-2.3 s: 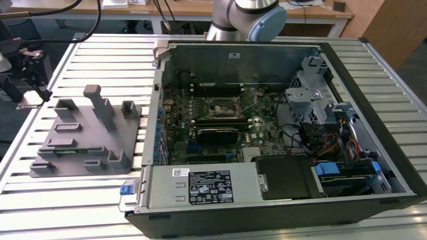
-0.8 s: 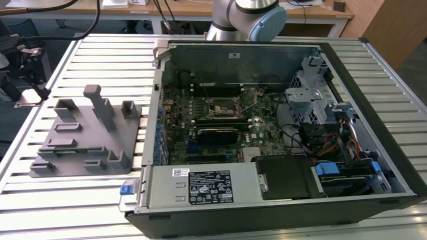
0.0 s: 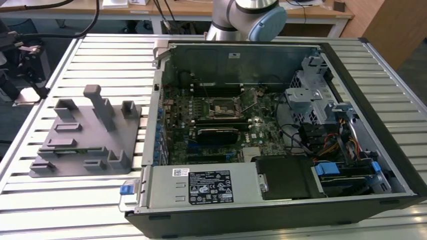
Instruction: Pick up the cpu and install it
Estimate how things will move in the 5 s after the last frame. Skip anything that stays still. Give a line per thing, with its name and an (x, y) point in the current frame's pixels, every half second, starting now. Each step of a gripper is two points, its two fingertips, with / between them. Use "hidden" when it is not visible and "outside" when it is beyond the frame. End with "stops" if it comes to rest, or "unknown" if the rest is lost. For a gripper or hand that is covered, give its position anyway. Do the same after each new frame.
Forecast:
square silver CPU: (27, 97) (27, 97) (26, 96) (24, 95) (23, 93) (21, 92) (20, 90) (16, 86) (10, 79) (4, 70) (5, 64)
gripper: (51, 104)/(28, 106) (50, 103)/(28, 105) (50, 103)/(27, 104) (49, 102)/(26, 104) (48, 101)/(25, 103) (48, 100)/(24, 102) (46, 98)/(23, 100) (43, 94)/(19, 96) (37, 87)/(12, 89) (30, 78)/(4, 80) (31, 75)/(5, 76)

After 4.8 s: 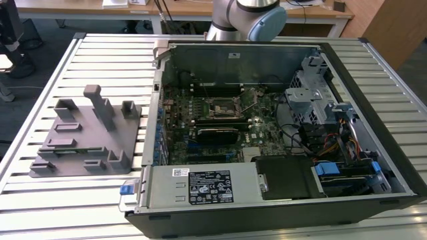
square silver CPU: (1, 64) (12, 64) (24, 64) (38, 64) (50, 64) (61, 64) (64, 64) (68, 64) (71, 65) (75, 65) (78, 65)
gripper: (28, 75)/(2, 77) (39, 74)/(13, 76) (52, 74)/(26, 76) (65, 74)/(39, 76) (76, 74)/(51, 76) (84, 74)/(59, 76) (88, 74)/(63, 76) (90, 74)/(65, 76) (93, 74)/(68, 76) (96, 74)/(71, 76) (99, 74)/(74, 76)

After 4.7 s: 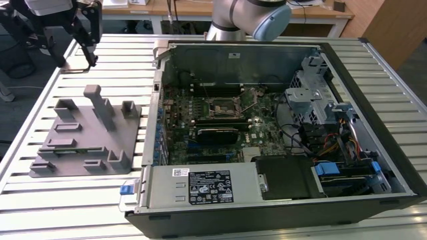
square silver CPU: (76, 65) (79, 65) (82, 65) (85, 65) (88, 65) (91, 65) (94, 65) (96, 65) (98, 65) stops
gripper: (97, 74)/(72, 76) (101, 74)/(76, 76) (104, 74)/(79, 76) (106, 74)/(81, 76) (109, 74)/(84, 76) (112, 74)/(87, 76) (114, 74)/(89, 76) (116, 74)/(92, 76) (118, 74)/(93, 76) stops

